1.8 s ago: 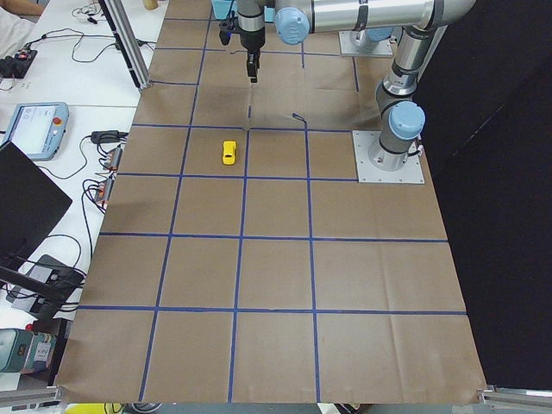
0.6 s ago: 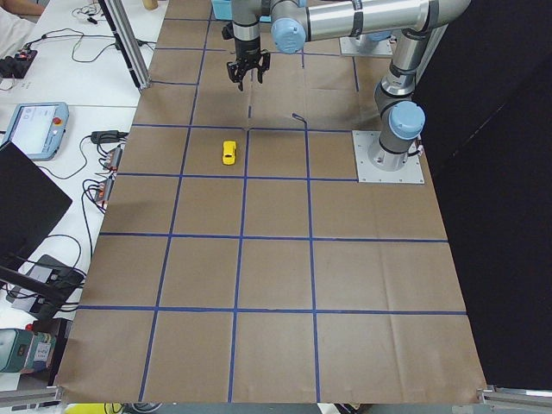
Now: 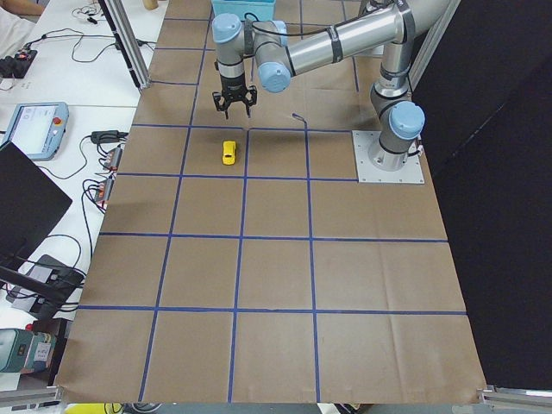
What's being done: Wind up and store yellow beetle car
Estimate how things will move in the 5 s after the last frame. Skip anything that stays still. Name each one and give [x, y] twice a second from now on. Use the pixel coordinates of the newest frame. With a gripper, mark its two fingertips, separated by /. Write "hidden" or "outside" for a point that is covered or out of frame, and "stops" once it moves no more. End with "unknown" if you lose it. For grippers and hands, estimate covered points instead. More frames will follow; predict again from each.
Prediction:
yellow beetle toy car: [229, 153] [229, 153] [229, 153] [229, 153] [229, 153] [229, 155] [228, 149] [226, 140] [228, 136] [231, 134] [233, 134]
robot's left gripper: [228, 118]/[247, 115] [223, 136]/[241, 135] [222, 142]/[240, 143] [220, 147]/[238, 148] [220, 152]/[239, 153] [223, 156]/[235, 157] [221, 154]/[231, 155] [220, 144]/[230, 145] [225, 132]/[234, 133] [228, 134]/[236, 134] [229, 137]/[238, 137]

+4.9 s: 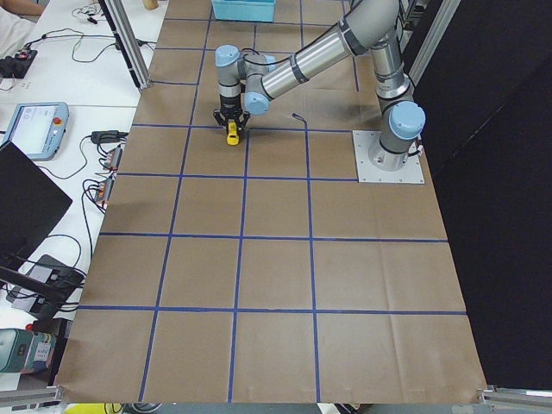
yellow beetle toy car: [233, 133] [233, 138] [232, 144] [232, 149] [232, 154] hidden hidden hidden hidden hidden hidden
robot's left gripper: [229, 136]/[238, 137] [229, 141]/[238, 141] [229, 146]/[238, 146] [228, 152]/[237, 152] [228, 158]/[238, 158] [219, 155]/[235, 155] [215, 150]/[233, 151] [218, 138]/[237, 139] [231, 116]/[250, 115] [231, 94]/[249, 90] [238, 81]/[249, 70]
robot's right gripper: [249, 1]/outside [249, 1]/outside [249, 1]/outside [249, 1]/outside [249, 1]/outside [249, 1]/outside [249, 1]/outside [249, 1]/outside outside outside outside

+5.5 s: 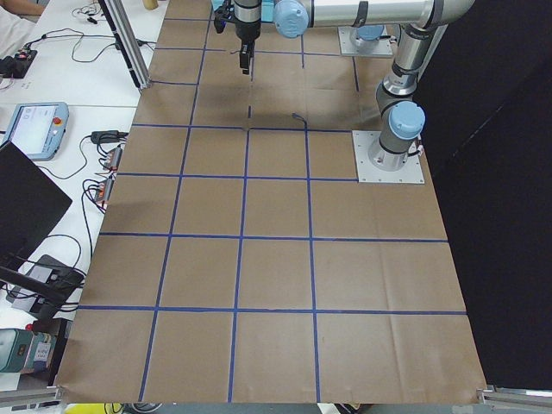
robot's right gripper: outside [260, 14]/[243, 11] [254, 24]/[238, 23] [253, 30]/[237, 29] [250, 33]/[237, 32] [244, 31]/[236, 30] [241, 19]/[232, 17] [241, 7]/[232, 4] [239, 1]/outside outside outside

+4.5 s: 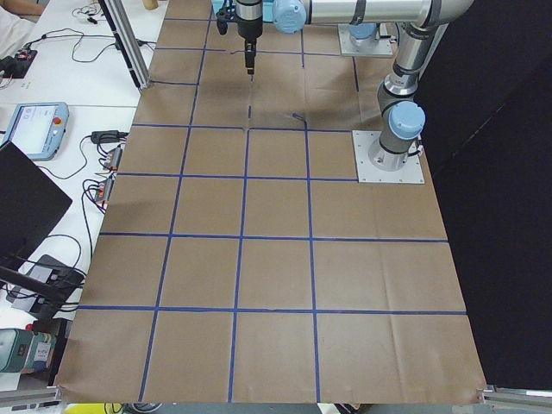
robot's right gripper: outside outside [245, 2]/outside [248, 10]/[249, 6] [248, 13]/[249, 8] [246, 4]/outside outside outside outside outside outside

